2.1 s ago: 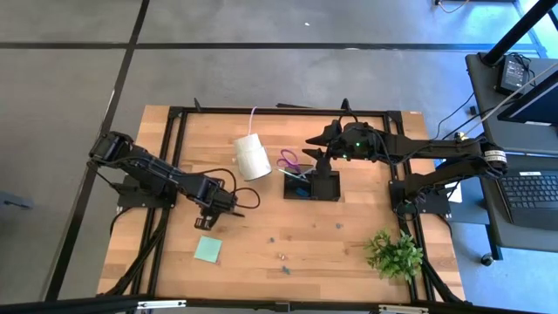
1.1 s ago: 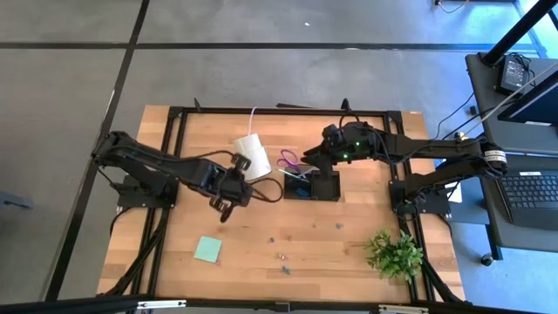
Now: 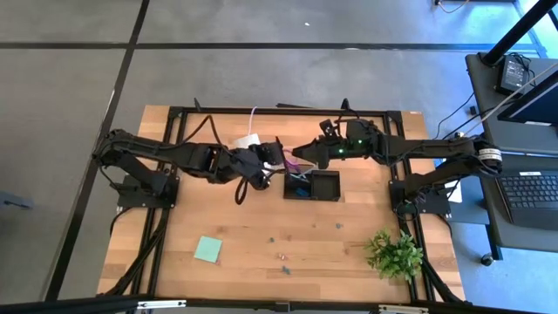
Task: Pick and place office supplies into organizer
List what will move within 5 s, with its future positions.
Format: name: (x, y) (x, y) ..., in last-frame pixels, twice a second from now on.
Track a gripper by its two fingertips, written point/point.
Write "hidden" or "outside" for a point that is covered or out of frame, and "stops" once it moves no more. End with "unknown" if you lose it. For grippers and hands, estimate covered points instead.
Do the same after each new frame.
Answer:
dark pen: (282, 155) (284, 155) (286, 153) (287, 153) (287, 152) (290, 150) (295, 158) (297, 164) (297, 168) (297, 174) (299, 176)
robot's left gripper: (281, 145)/(279, 145) (282, 144)/(280, 144) (284, 139)/(282, 139) (285, 139)/(282, 139) (286, 141)/(282, 142) (269, 133)/(268, 141) (266, 152)/(265, 160) (262, 151)/(262, 160) (256, 155)/(257, 163) stops
robot's right gripper: (291, 153)/(292, 150) (284, 151)/(285, 148) (283, 151)/(283, 149) (283, 150)/(283, 149) (283, 150)/(283, 149) (286, 146)/(286, 145) (291, 159)/(291, 157) (294, 162)/(294, 161) (291, 165)/(291, 164) (290, 172)/(290, 170) (290, 174)/(290, 170)

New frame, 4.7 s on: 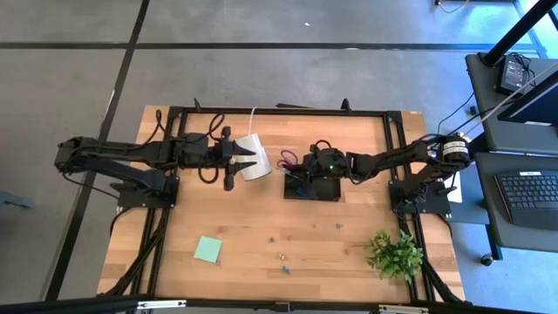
robot's left gripper: (256, 154)/(256, 162) (255, 153)/(256, 160) (255, 153)/(256, 160) (253, 165)/(253, 174) (235, 189)/(235, 198) (198, 235)/(200, 242) (193, 240)/(198, 244) (189, 239)/(193, 242) (198, 250)/(201, 254) (190, 255)/(191, 261) (189, 260)/(187, 268)
robot's right gripper: (290, 173)/(290, 171) (290, 175)/(291, 169) (293, 171)/(295, 162) (304, 160)/(305, 151) (305, 161)/(306, 152) (304, 161)/(306, 152) (304, 161)/(306, 152) (304, 161)/(306, 152) (304, 161)/(306, 152) (295, 168)/(297, 162) (292, 174)/(294, 170)

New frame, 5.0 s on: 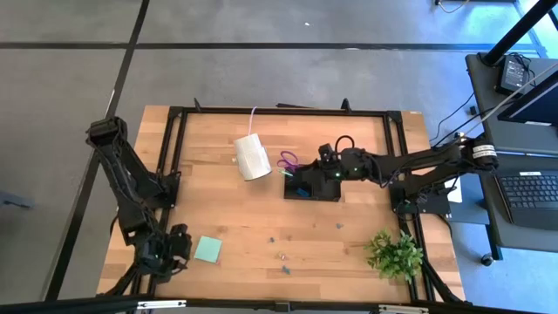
robot's left gripper: (189, 260)/(187, 268) (185, 263)/(182, 270) (187, 259)/(183, 267) (191, 252)/(187, 259) (201, 259)/(198, 266) (203, 253)/(202, 260) (205, 251)/(203, 258) (205, 256)/(204, 259) (205, 257)/(204, 259) (199, 263)/(199, 263) (203, 274)/(203, 274)
robot's right gripper: (292, 174)/(294, 170) (292, 174)/(294, 171) (292, 174)/(294, 171) (292, 173)/(294, 171) (292, 174)/(294, 171) (293, 182)/(295, 178) (293, 183)/(295, 179) (293, 183)/(295, 179) (293, 183)/(295, 180) (293, 186)/(295, 182) (293, 190)/(295, 187)

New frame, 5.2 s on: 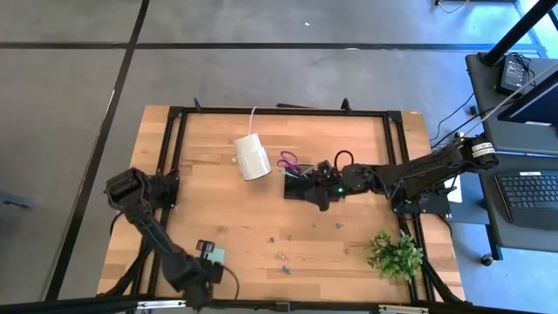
mint green sticky note pad: (212, 257) (245, 241) (269, 231) (277, 223) (277, 222) (277, 222) (276, 222) (276, 222) (276, 222) (278, 222) (281, 223)
small gray push pin: (272, 240) (272, 240) (279, 239) (286, 238) stops
robot's left gripper: (208, 266)/(208, 266) (241, 250)/(241, 250) (267, 240)/(267, 240) (280, 231)/(280, 231) (280, 221)/(280, 221) (267, 203)/(267, 203) (270, 207)/(270, 209) (269, 214)/(269, 220) (269, 216)/(270, 221) stops
robot's right gripper: (294, 196)/(296, 193) (297, 210)/(298, 206) (306, 225)/(308, 220) (310, 230)/(311, 222) (296, 230)/(298, 222) (291, 230)/(291, 221) (292, 231)/(291, 221) (293, 230)/(292, 221) (294, 231)/(292, 221) stops

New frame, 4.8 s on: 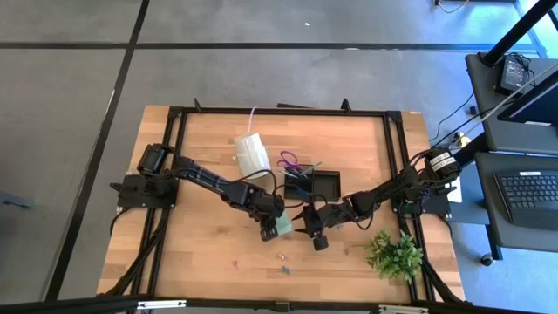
robot's left gripper: (270, 220)/(271, 226) (275, 219)/(276, 223) (279, 216)/(281, 221) (279, 217)/(280, 221) (278, 221)/(280, 225) (281, 219)/(282, 222) (282, 221)/(283, 223) (282, 221)/(283, 223) (280, 218)/(281, 220) (279, 220)/(280, 222) (279, 223)/(280, 225)
robot's right gripper: (294, 231)/(292, 221) (297, 232)/(295, 223) (293, 233)/(290, 224) (290, 227)/(288, 218) (287, 221)/(285, 213) (287, 226)/(284, 217) (287, 226)/(284, 218) (287, 227)/(284, 218) stops

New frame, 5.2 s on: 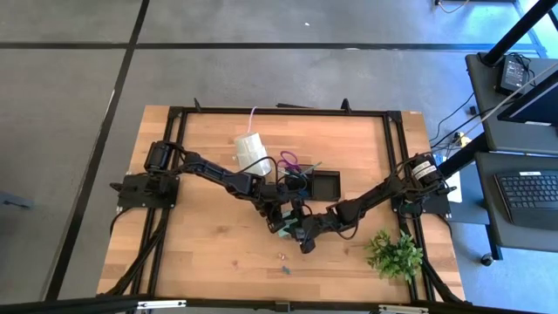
mint green sticky note pad: (286, 223) (287, 223) (287, 222) (286, 222) (285, 222) (292, 210) (318, 190) (327, 187) stops
robot's left gripper: (279, 223)/(280, 225) (279, 222)/(280, 224) (279, 222)/(280, 224) (278, 222)/(279, 224) (272, 212)/(273, 215) (258, 185)/(259, 189) (253, 183)/(254, 186) (252, 178)/(253, 181) stops
robot's right gripper: (283, 226)/(281, 217) (283, 224)/(282, 219) (283, 223)/(283, 221) (284, 224)/(283, 221) (283, 222)/(283, 222) (283, 214)/(283, 214) (324, 186)/(324, 186) stops

